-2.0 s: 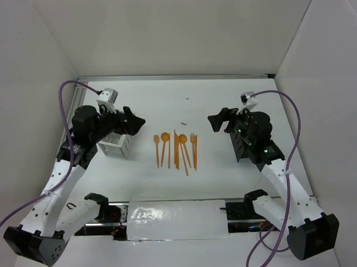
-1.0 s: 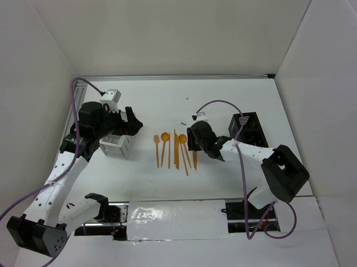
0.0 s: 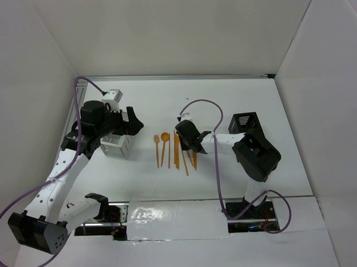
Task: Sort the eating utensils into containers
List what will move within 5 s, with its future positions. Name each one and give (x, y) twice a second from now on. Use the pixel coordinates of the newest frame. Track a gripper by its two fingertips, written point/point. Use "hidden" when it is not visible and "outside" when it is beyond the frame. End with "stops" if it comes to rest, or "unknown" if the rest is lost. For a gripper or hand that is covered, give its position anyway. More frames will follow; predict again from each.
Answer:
orange spoon: (187, 150) (178, 137) (166, 139) (161, 139) (145, 122) (114, 100) (115, 117) (119, 118) stops
robot's left gripper: (126, 122)/(142, 124) (138, 122)/(152, 122) (147, 118)/(157, 118) (151, 123)/(155, 123) (143, 103)/(145, 103) (103, 88)/(105, 88) (108, 105)/(113, 105) (104, 101)/(122, 102) (103, 97)/(122, 98) (106, 98)/(125, 100) (120, 97)/(135, 102)
robot's right gripper: (185, 144)/(185, 144) (171, 129)/(171, 129) (162, 136)/(162, 136) (155, 130)/(155, 130) (160, 121)/(175, 113) (183, 121)/(199, 118) (174, 131)/(186, 129) (164, 128)/(170, 126) (163, 134)/(166, 132) (165, 136)/(168, 135) (166, 134)/(166, 134)

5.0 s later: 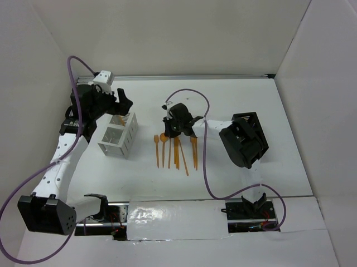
orange spoon: (163, 149) (161, 131) (156, 129) (148, 125) (133, 112) (118, 102) (119, 115) stops
orange fork: (157, 151) (157, 151) (157, 151) (157, 151) (157, 151) (157, 151) (157, 151) (158, 150) (160, 149) (165, 143) (156, 133)
robot's left gripper: (118, 98)/(133, 102) (143, 109)/(151, 115) (148, 110)/(155, 117) (154, 114)/(154, 114) (125, 98)/(125, 98) (107, 84)/(107, 84) (108, 98)/(110, 99) (97, 89)/(118, 93) (96, 86)/(118, 90) (119, 93)/(136, 96) (139, 100)/(151, 103)
robot's right gripper: (166, 134)/(166, 134) (163, 113)/(163, 113) (157, 111)/(157, 111) (155, 113)/(156, 113) (171, 120)/(185, 116) (168, 126)/(183, 122) (161, 135)/(176, 131) (156, 138)/(164, 136) (155, 141)/(157, 141) (161, 138)/(161, 138) (149, 124)/(149, 124)

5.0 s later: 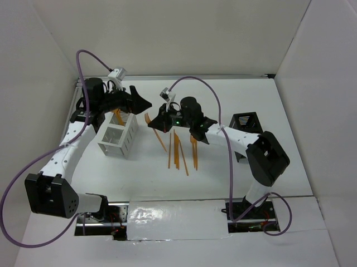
orange fork: (156, 132) (155, 128) (152, 122) (145, 118) (124, 116) (105, 126) (107, 142) stops
orange fork: (194, 150) (194, 150) (194, 150) (194, 150) (194, 150) (194, 150) (194, 150) (194, 150) (194, 148) (197, 146) (201, 151)
robot's left gripper: (139, 100)/(151, 104) (142, 103)/(153, 104) (144, 104)/(153, 102) (146, 103)/(150, 102) (119, 94)/(124, 93) (94, 103)/(100, 102) (97, 106)/(112, 103) (109, 101)/(123, 101) (112, 105)/(126, 105) (116, 108)/(130, 108) (118, 108)/(132, 109)
robot's right gripper: (149, 124)/(149, 124) (148, 119)/(148, 119) (143, 112)/(143, 112) (141, 112)/(144, 109) (169, 103)/(184, 95) (185, 111)/(201, 110) (191, 120)/(207, 121) (191, 137)/(200, 136) (189, 138)/(194, 138) (189, 138)/(194, 137) (190, 139)/(197, 138)

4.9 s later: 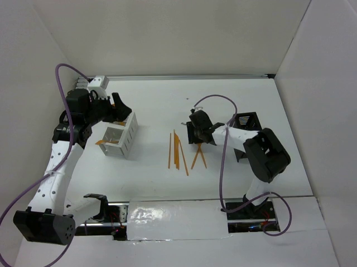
orange fork: (107, 142) (107, 142) (107, 142) (107, 142) (107, 142) hidden hidden (107, 142) (107, 142) (110, 143) (115, 145)
orange fork: (201, 151) (201, 151) (200, 151) (197, 148) (186, 140) (184, 139) (182, 136) (140, 116) (112, 125) (111, 140) (115, 144)
robot's left gripper: (118, 108)/(131, 109) (120, 109)/(133, 110) (121, 109)/(134, 111) (142, 115)/(154, 116) (165, 116)/(176, 117) (174, 122)/(186, 124) (182, 121)/(182, 121) (127, 96)/(127, 96) (92, 110)/(92, 110) (98, 138)/(99, 137) (93, 142)/(107, 126)
robot's right gripper: (190, 140)/(197, 139) (194, 144)/(202, 143) (198, 147)/(200, 147) (195, 143)/(195, 143) (183, 137)/(183, 137) (180, 133)/(180, 133) (179, 132)/(182, 131) (194, 121)/(210, 119) (196, 126)/(213, 126) (202, 133)/(219, 135) (204, 142)/(218, 146)

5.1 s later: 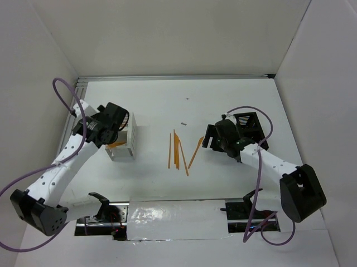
orange knife: (196, 152) (196, 152) (195, 153) (193, 154) (194, 154) (194, 154) (193, 155) (191, 156) (189, 153) (189, 147) (194, 135)
robot's left gripper: (94, 139)/(109, 123) (126, 98)/(146, 100) (138, 114)/(155, 119) (144, 117)/(161, 120) (168, 125)/(183, 126) (165, 126)/(181, 126) (161, 126)/(176, 126) (168, 133)/(183, 132) (179, 139)/(193, 137) (188, 139)/(195, 137) (198, 129)/(198, 129)
robot's right gripper: (204, 143)/(218, 146) (197, 151)/(208, 152) (192, 149)/(195, 150) (193, 151)/(193, 151) (187, 145)/(187, 145) (191, 158)/(196, 157) (193, 159)/(193, 159) (193, 162)/(193, 162) (191, 158)/(191, 158) (190, 151)/(190, 151) (191, 135)/(209, 136)

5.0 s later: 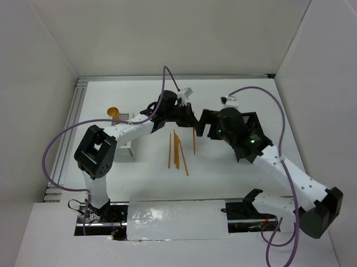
orange knife: (194, 133) (224, 107) (247, 114) (243, 117) stops
orange chopstick: (184, 157) (184, 157) (184, 157) (184, 157) (184, 157) (184, 157) (184, 157) (184, 157) (184, 157) (187, 147) (187, 144)
orange chopstick: (175, 146) (175, 146) (175, 146) (175, 146) (175, 146) (175, 146) (175, 146) (170, 148) (164, 150) stops
orange chopstick: (177, 152) (177, 152) (177, 152) (177, 152) (177, 152) (177, 152) (177, 152) (173, 152) (169, 152) stops
robot's left gripper: (200, 125)/(200, 125) (232, 99)/(232, 99) (255, 104)/(255, 104) (249, 100)/(256, 111) (203, 64)/(217, 72) (141, 105)/(157, 104) (142, 109)/(157, 109) (145, 112)/(160, 112) (155, 120)/(170, 119) (175, 132)/(189, 130) (194, 132)/(194, 132)
robot's right gripper: (196, 127)/(214, 129) (234, 116)/(253, 126) (247, 123)/(264, 135) (243, 126)/(260, 137) (212, 127)/(231, 130) (190, 146)/(201, 145) (185, 161)/(192, 159) (184, 164)/(187, 163) (185, 162)/(185, 162) (187, 151)/(187, 151) (189, 146)/(189, 146)

